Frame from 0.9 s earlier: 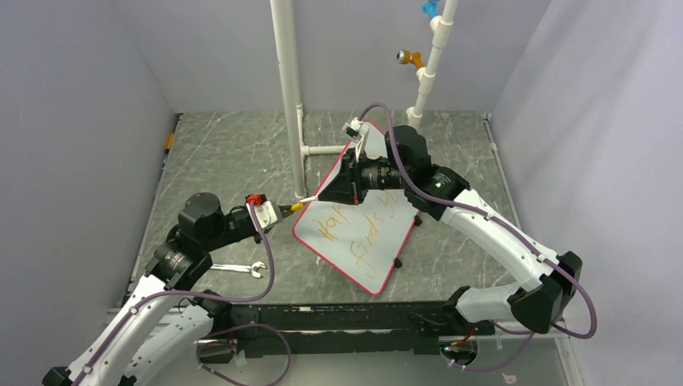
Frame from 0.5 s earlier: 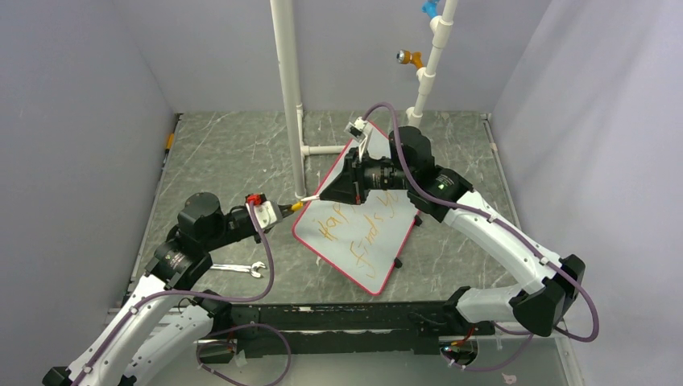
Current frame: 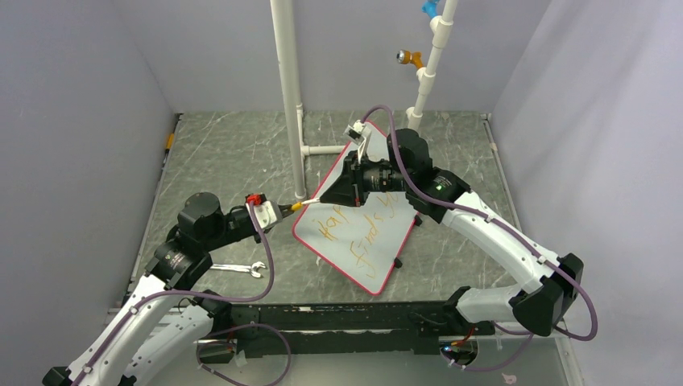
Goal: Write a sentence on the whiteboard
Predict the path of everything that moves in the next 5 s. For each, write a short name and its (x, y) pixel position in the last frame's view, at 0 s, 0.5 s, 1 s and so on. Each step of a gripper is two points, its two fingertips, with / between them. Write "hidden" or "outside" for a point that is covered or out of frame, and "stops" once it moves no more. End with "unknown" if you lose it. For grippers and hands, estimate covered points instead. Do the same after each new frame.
white marker with yellow cap: (315, 202) (314, 202) (311, 202) (307, 204) (303, 206) (299, 207) (299, 209) (303, 209) (307, 208) (311, 207) (306, 198)
robot's left gripper: (293, 209)/(293, 209) (293, 210)/(293, 210) (294, 211)/(294, 211) (290, 216)/(290, 216) (287, 218)/(287, 218) (281, 218)/(281, 218) (281, 222)/(281, 222) (287, 202)/(294, 218) (294, 202)/(299, 219) (304, 212)/(304, 212) (299, 207)/(299, 209)
robot's right gripper: (321, 197)/(322, 196) (319, 198)/(320, 197) (313, 200)/(314, 199) (302, 207)/(303, 206) (297, 209)/(298, 208) (289, 209)/(290, 208) (288, 214)/(289, 213) (295, 209)/(296, 208) (302, 205)/(304, 203) (304, 207)/(305, 205) (295, 214)/(316, 191)

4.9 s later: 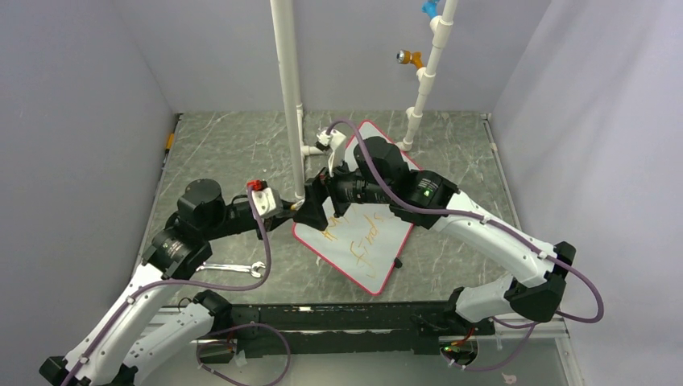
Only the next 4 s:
white marker with yellow cap: (311, 200) (276, 178) hidden hidden hidden (284, 231) stops
robot's left gripper: (300, 209)/(301, 210) (273, 200)/(274, 201) (258, 230)/(259, 230) (268, 238)/(269, 238) (267, 240)/(279, 238) (256, 230)/(284, 227) (237, 195)/(270, 197) (231, 191)/(264, 196) (230, 193)/(264, 200)
robot's right gripper: (295, 216)/(314, 193) (329, 194)/(357, 175) (340, 197)/(369, 181) (348, 200)/(378, 186) (349, 201)/(380, 187) (352, 201)/(383, 187) (373, 202)/(405, 192) (398, 213)/(430, 211) (403, 211)/(435, 211)

